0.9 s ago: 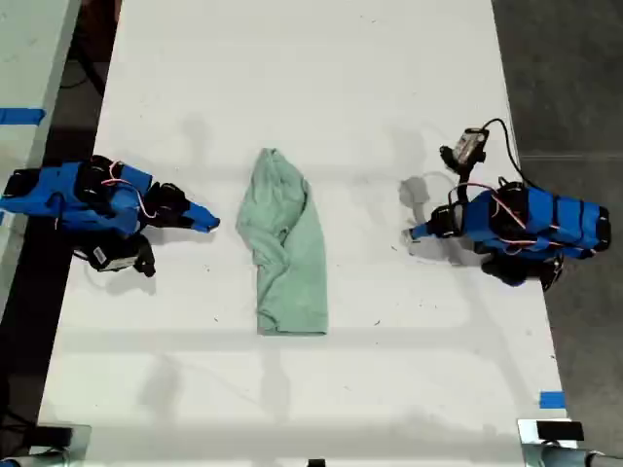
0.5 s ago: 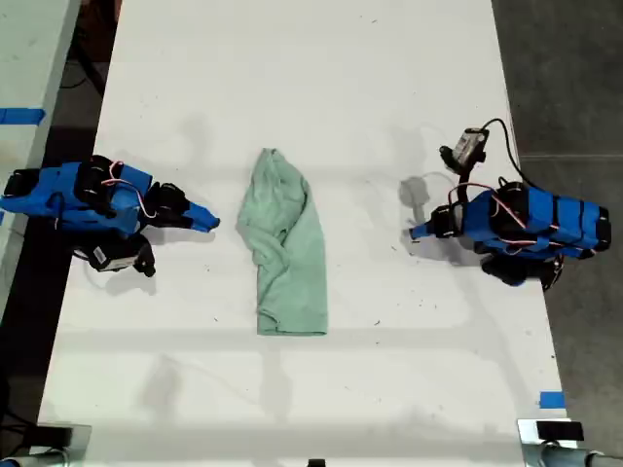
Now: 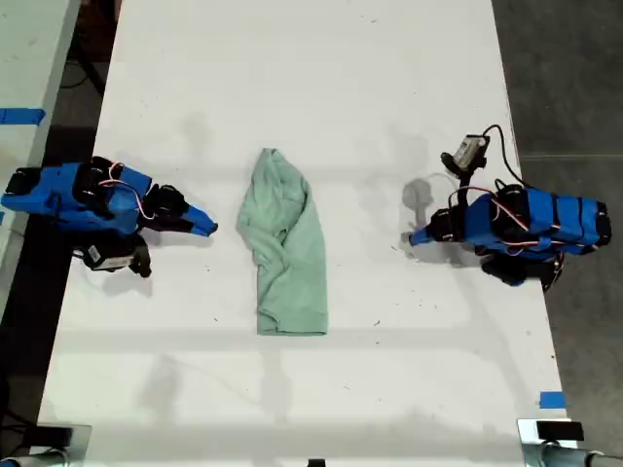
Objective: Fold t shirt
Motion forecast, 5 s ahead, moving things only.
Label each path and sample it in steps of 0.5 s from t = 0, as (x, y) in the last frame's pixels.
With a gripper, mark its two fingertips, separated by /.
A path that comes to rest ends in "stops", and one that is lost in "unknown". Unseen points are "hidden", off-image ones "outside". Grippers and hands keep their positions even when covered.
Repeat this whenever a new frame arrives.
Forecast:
green t-shirt: (285, 247) (285, 247) (285, 247) (285, 247) (285, 248) (284, 251) (282, 254) (280, 251) (275, 241) (271, 230) (272, 224)
robot's left gripper: (212, 235)/(213, 234) (221, 259)/(223, 259) (255, 320)/(277, 327) (259, 333)/(278, 339) (256, 321)/(278, 325) (274, 325)/(275, 325) (274, 325)/(275, 325) (267, 352)/(268, 352) (260, 298)/(261, 298) (256, 195)/(256, 195) (249, 170)/(274, 169)
robot's right gripper: (417, 241)/(416, 240) (396, 263)/(390, 264) (339, 296)/(316, 302) (336, 298)/(313, 304) (336, 299)/(314, 305) (338, 301)/(317, 307) (326, 315)/(314, 319) (318, 335)/(316, 336) (291, 301)/(289, 302) (295, 201)/(294, 202) (324, 175)/(296, 179)

